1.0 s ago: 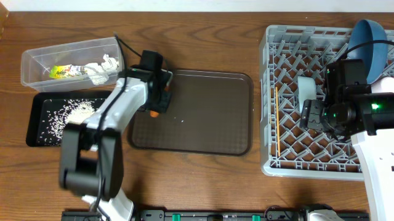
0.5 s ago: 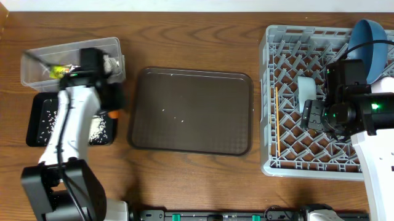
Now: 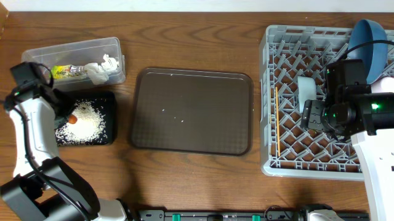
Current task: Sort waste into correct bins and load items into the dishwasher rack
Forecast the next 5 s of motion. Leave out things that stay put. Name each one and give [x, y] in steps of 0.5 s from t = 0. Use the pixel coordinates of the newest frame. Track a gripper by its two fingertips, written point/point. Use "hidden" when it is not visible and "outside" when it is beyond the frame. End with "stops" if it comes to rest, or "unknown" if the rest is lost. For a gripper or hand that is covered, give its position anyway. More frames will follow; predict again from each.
orange carrot: [63, 109] [65, 116] [67, 123] [68, 126] [69, 130] stops
robot's left gripper: [62, 117]/[66, 112] [70, 130]/[72, 125] [71, 130]/[73, 125] [72, 132]/[75, 127] [71, 136]/[77, 125] [67, 131]/[77, 116] [129, 95]/[155, 95] [122, 119]/[153, 122] [111, 132]/[145, 137] stops
robot's right gripper: [308, 118]/[338, 124] [308, 119]/[338, 124] [308, 119]/[338, 124] [308, 119]/[338, 124] [309, 120]/[337, 126] [306, 115]/[337, 121] [275, 92]/[308, 89] [290, 101]/[324, 104] [305, 134]/[344, 135] [303, 156]/[342, 159] [304, 156]/[342, 159]

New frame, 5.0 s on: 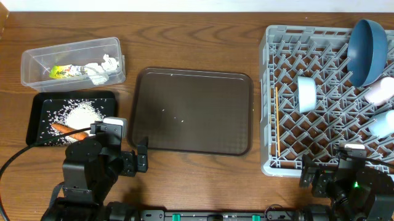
robot's left gripper: [112, 133]/[147, 139] [112, 133]/[147, 139] [112, 133]/[147, 139] [112, 133]/[147, 139] [112, 133]/[147, 139] [111, 135]/[146, 140] [109, 140]/[143, 142] [113, 125]/[145, 126] stops
robot's right gripper: [304, 156]/[342, 159] [300, 148]/[338, 147] [290, 122]/[326, 119] [284, 128]/[318, 124] stops

